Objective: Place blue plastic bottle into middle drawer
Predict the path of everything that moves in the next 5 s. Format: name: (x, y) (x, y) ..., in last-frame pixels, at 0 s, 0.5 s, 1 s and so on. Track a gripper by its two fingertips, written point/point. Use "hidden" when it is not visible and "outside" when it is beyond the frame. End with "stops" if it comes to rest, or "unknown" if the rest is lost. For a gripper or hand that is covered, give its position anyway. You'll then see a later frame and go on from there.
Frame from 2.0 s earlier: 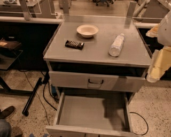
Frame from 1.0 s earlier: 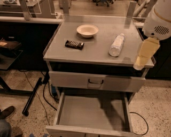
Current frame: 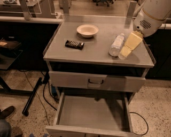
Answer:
robot gripper with yellow fingers: (121, 58)/(141, 33) (120, 56)/(141, 33) (121, 50)/(146, 37) (122, 45)/(150, 40) (117, 41)/(145, 38) (111, 37)/(139, 37) (108, 37)/(137, 38) (106, 34)/(136, 37) (105, 34)/(135, 38) (104, 36)/(134, 40) (105, 39)/(135, 41)

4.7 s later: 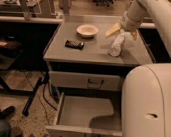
clear plastic bottle with blue label: (117, 45) (117, 45) (117, 45) (118, 45) (121, 44) (122, 44) (122, 43) (126, 49) (127, 52) (132, 53) (137, 58)
robot gripper with yellow fingers: (104, 37)/(135, 40) (105, 39)/(135, 42) (107, 41)/(134, 44) (109, 43)/(132, 45) (114, 45)/(128, 45) (114, 45)/(128, 44) (115, 44)/(128, 44) (119, 49)/(132, 49) (120, 53)/(133, 52) (123, 54)/(138, 53) (127, 60)/(142, 58)

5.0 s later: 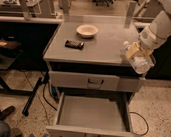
clear plastic bottle with blue label: (137, 58) (138, 61) (136, 70) (134, 80) (132, 81) (121, 90) (116, 95) (114, 99) (111, 103) (108, 108) (105, 112)
robot gripper with yellow fingers: (127, 60)/(142, 58) (128, 62)/(144, 60) (127, 71)/(141, 69) (124, 81)/(138, 77) (122, 83)/(136, 79) (112, 92)/(125, 89) (107, 97)/(120, 94) (105, 100)/(118, 98) (104, 103)/(115, 103) (100, 108)/(111, 109) (98, 111)/(109, 113)

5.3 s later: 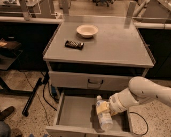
clear plastic bottle with blue label: (104, 114) (102, 116) (99, 121) (99, 121) (99, 119) (98, 116) (97, 115) (96, 113) (96, 113) (95, 113) (95, 115)
robot gripper with yellow fingers: (97, 112)/(108, 115) (96, 115)/(106, 118) (93, 119)/(103, 124) (93, 119)/(102, 125) (94, 116)/(103, 123) (93, 113)/(102, 119) (92, 112)/(100, 118) (91, 111)/(100, 117) (91, 110)/(99, 117) (91, 111)/(99, 117) (90, 112)/(98, 119)

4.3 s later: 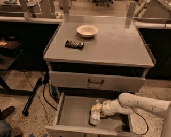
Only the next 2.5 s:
clear plastic bottle with blue label: (96, 113) (95, 114) (94, 116) (93, 117) (93, 117) (92, 116)
robot gripper with yellow fingers: (91, 111)/(99, 117) (90, 112)/(98, 118) (90, 113)/(97, 119) (89, 113)/(97, 120) (88, 112)/(96, 121) (87, 110)/(96, 121)

